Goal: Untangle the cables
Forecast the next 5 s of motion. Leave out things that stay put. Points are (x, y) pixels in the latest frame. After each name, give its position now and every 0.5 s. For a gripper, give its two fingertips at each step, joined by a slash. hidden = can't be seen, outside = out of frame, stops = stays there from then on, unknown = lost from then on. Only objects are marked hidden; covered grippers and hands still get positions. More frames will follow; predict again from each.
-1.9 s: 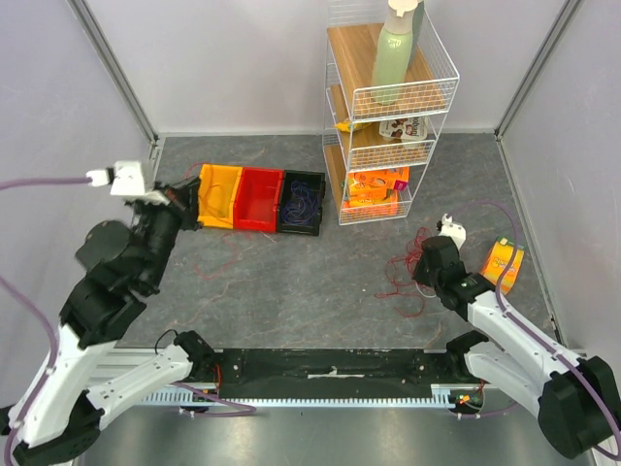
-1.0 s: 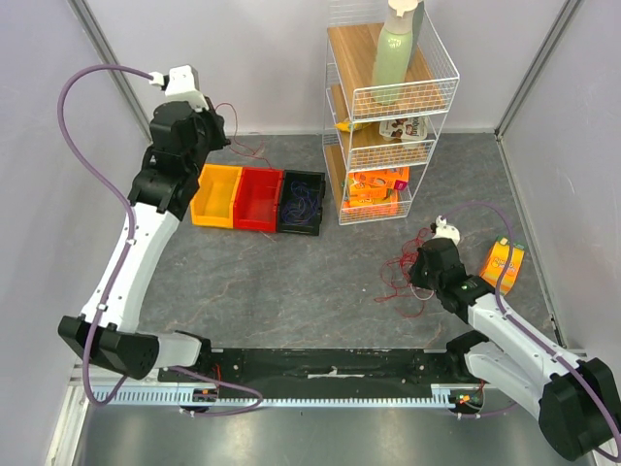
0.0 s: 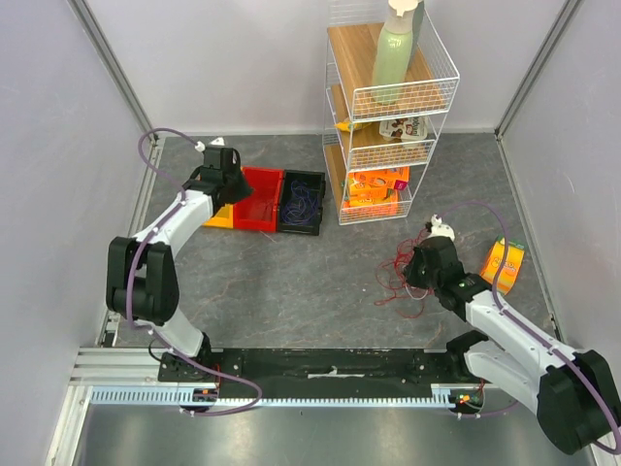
red cable: (400, 278) (379, 291) (357, 301) (360, 290) (362, 279) (365, 275) (366, 263) (363, 262) (362, 265) (362, 266) (356, 257)
red cable: (401, 269) (376, 284) (355, 292) (357, 277) (360, 262) (363, 254) (367, 241) (368, 234) (368, 233) (368, 233) (415, 219)
red cable: (406, 271) (383, 286) (361, 291) (362, 274) (363, 257) (366, 247) (369, 227) (369, 217) (369, 216) (369, 214) (432, 205)
white cable: (417, 282) (389, 289) (362, 290) (365, 270) (367, 250) (374, 242) (379, 228) (381, 219) (380, 218) (382, 217) (438, 221)
robot's left gripper: (248, 191)/(250, 191) (260, 199)/(279, 192) (316, 279)/(328, 283) (327, 282)/(342, 287) (324, 277)/(341, 283) (332, 265)/(347, 270) (341, 272)/(352, 277) (348, 267)/(355, 271) (339, 259)/(347, 265) (350, 252)/(355, 255) (305, 236)/(305, 236)
robot's right gripper: (404, 271)/(404, 271) (368, 287)/(368, 287) (346, 290)/(346, 290) (352, 273)/(352, 273) (355, 247)/(355, 247) (358, 243)/(358, 243) (364, 218)/(364, 218) (365, 214)/(365, 214) (365, 214)/(365, 214) (366, 214)/(366, 214) (433, 202)/(433, 202)

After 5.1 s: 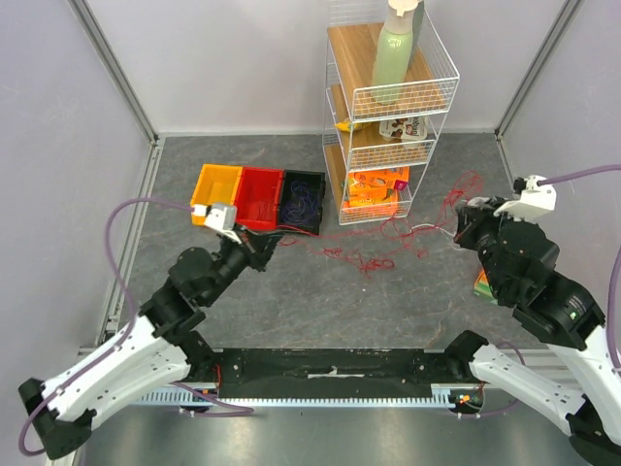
red cable: (354, 253) (329, 258) (276, 270) (234, 271) (262, 280) (270, 272) (278, 265) (293, 249) (320, 216) (330, 229) (330, 247)
red cable: (435, 214) (457, 219) (487, 219) (430, 233) (365, 274) (344, 279) (322, 285) (316, 283) (339, 266) (340, 265) (331, 267)
red cable: (458, 202) (474, 210) (499, 214) (440, 226) (380, 280) (363, 285) (347, 290) (336, 293) stops
white cable: (460, 223) hidden hidden hidden (393, 281) (370, 287) (346, 293) (332, 298) (335, 299) stops
robot's left gripper: (282, 230)/(282, 230) (234, 205)/(234, 205) (181, 186)/(181, 186) (142, 176)/(142, 176) (257, 148)/(257, 148) (267, 145)/(267, 145) (264, 147)/(264, 147) (239, 153)/(239, 153) (255, 179)/(255, 179) (308, 213)/(308, 213) (342, 217)/(342, 219)
robot's right gripper: (460, 206)/(460, 206) (480, 216)/(480, 216) (492, 224)/(492, 224) (435, 224)/(435, 224) (381, 263)/(404, 257) (310, 274)/(327, 254) (268, 266)/(274, 251) (336, 232)/(336, 232) (382, 197)/(382, 197) (369, 177)/(369, 177) (340, 191)/(340, 191)

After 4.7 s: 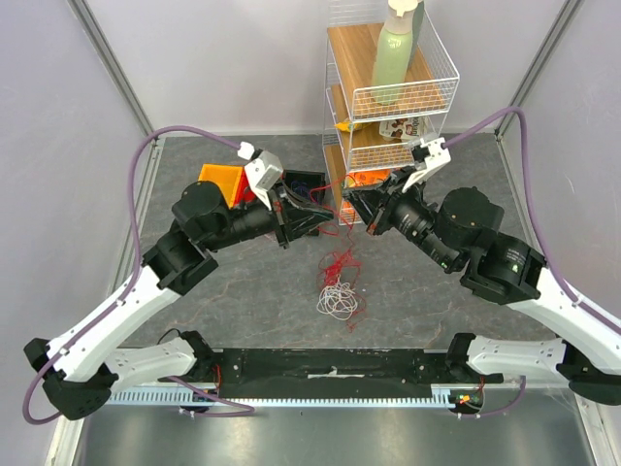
red cable: (337, 243) (324, 250) (330, 250) (314, 236) (303, 218) (299, 201) (292, 203) (294, 218) (296, 233) (309, 256) (314, 266)
red cable: (338, 267) (325, 268) (328, 272) (314, 270) (292, 276) (265, 295) stops
robot's left gripper: (332, 212)/(332, 212) (344, 218)/(346, 222) (345, 218)/(345, 218) (314, 175)/(314, 175) (312, 144)/(312, 144) (266, 86)/(266, 86) (267, 57)/(267, 57) (161, 44)/(161, 44) (233, 90)/(233, 90) (333, 207)/(333, 207) (342, 237)/(342, 237)
robot's right gripper: (346, 189)/(346, 189) (333, 194)/(333, 194) (326, 198)/(332, 196) (346, 244)/(374, 229) (295, 278)/(313, 256) (311, 273)/(311, 273) (341, 265)/(341, 265) (392, 266)/(392, 266) (373, 253)/(373, 253) (338, 245)/(338, 245) (337, 241)/(337, 241)

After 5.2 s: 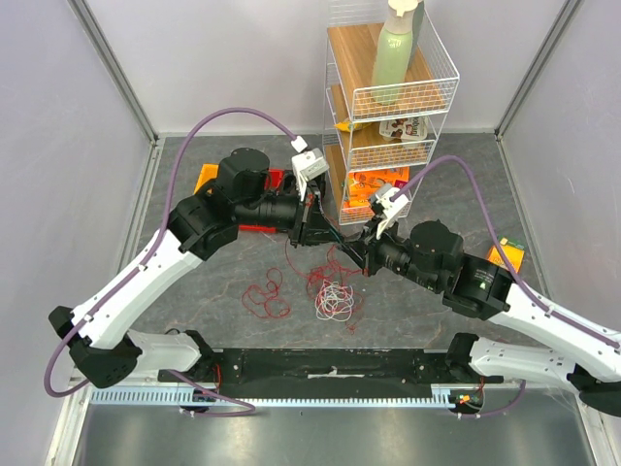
red cable: (320, 268) (310, 265) (325, 268) (340, 271) (292, 231) (242, 190) (202, 155) (223, 151) (244, 149) (253, 180) (257, 201)
robot's left gripper: (344, 237)/(344, 237) (338, 229)/(338, 229) (340, 235)/(340, 235) (338, 234)/(338, 234) (304, 197)/(304, 197) (234, 119)/(234, 119) (196, 43)/(196, 43) (220, 40)/(220, 40) (246, 86)/(246, 86) (252, 138)/(252, 138) (257, 174)/(257, 174)
robot's right gripper: (338, 242)/(338, 242) (338, 243)/(338, 243) (338, 243)/(338, 243) (340, 242)/(340, 242) (358, 236)/(387, 222) (360, 257)/(388, 243) (347, 266)/(373, 249) (347, 262)/(374, 247) (347, 260)/(375, 247) (349, 263)/(377, 249) (348, 264)/(375, 251)

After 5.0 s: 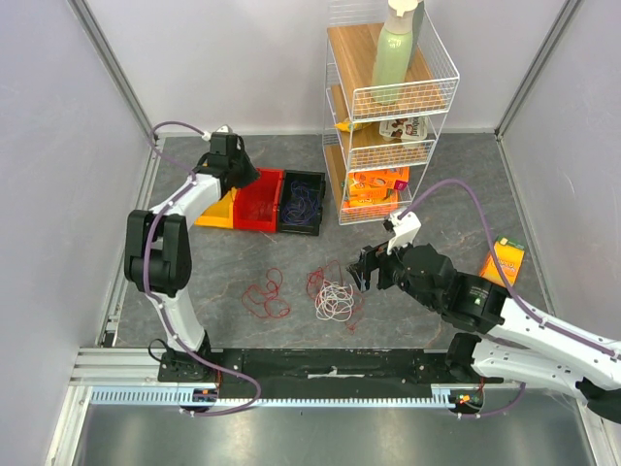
red cable: (266, 297) (266, 297) (266, 297) (266, 297) (272, 290) (298, 265) (295, 232) (292, 224) (282, 234) (263, 238) (260, 196)
robot's left gripper: (258, 176)/(258, 176) (251, 188)/(271, 177) (239, 225)/(261, 213) (244, 278)/(262, 266) (252, 279)/(269, 268) (268, 236)/(280, 238) (275, 228)/(282, 244) (279, 220)/(285, 239) (303, 241)/(303, 241) (277, 189)/(277, 189) (265, 150)/(265, 150)
robot's right gripper: (348, 264)/(375, 252) (347, 265)/(374, 253) (316, 287)/(339, 273) (281, 308)/(291, 298) (293, 292)/(293, 292) (306, 235)/(306, 235) (309, 196)/(309, 196) (300, 185)/(300, 185) (303, 183)/(303, 183) (309, 221)/(332, 206) (343, 231)/(370, 218)

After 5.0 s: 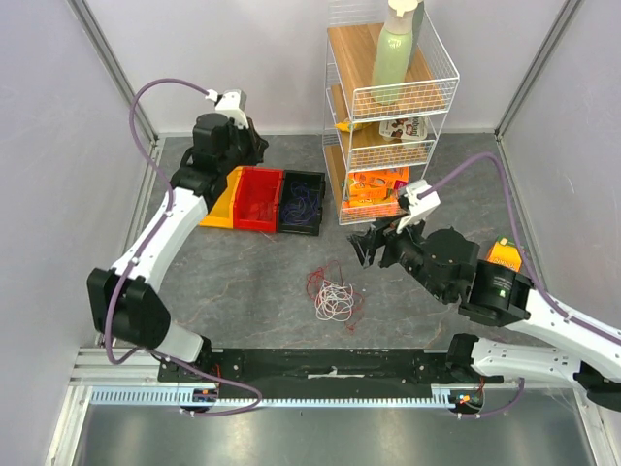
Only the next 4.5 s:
red cable: (260, 192) (261, 206) (262, 211) (261, 217) (260, 227) (259, 230) (258, 224) hidden hidden hidden
robot's left gripper: (265, 143)/(265, 143) (270, 162)/(270, 162) (272, 167)/(272, 167) (261, 178)/(271, 174) (238, 206)/(261, 197) (254, 241)/(275, 238) (261, 236)/(261, 236) (267, 188)/(267, 188) (251, 198)/(273, 193) (284, 241)/(304, 241)
robot's right gripper: (349, 231)/(376, 219) (354, 237)/(380, 225) (349, 240)/(376, 228) (350, 243)/(377, 231) (347, 245)/(373, 233) (339, 251)/(364, 238) (341, 251)/(366, 239) (343, 251)/(368, 239) (339, 254)/(363, 242) (332, 278)/(355, 267)

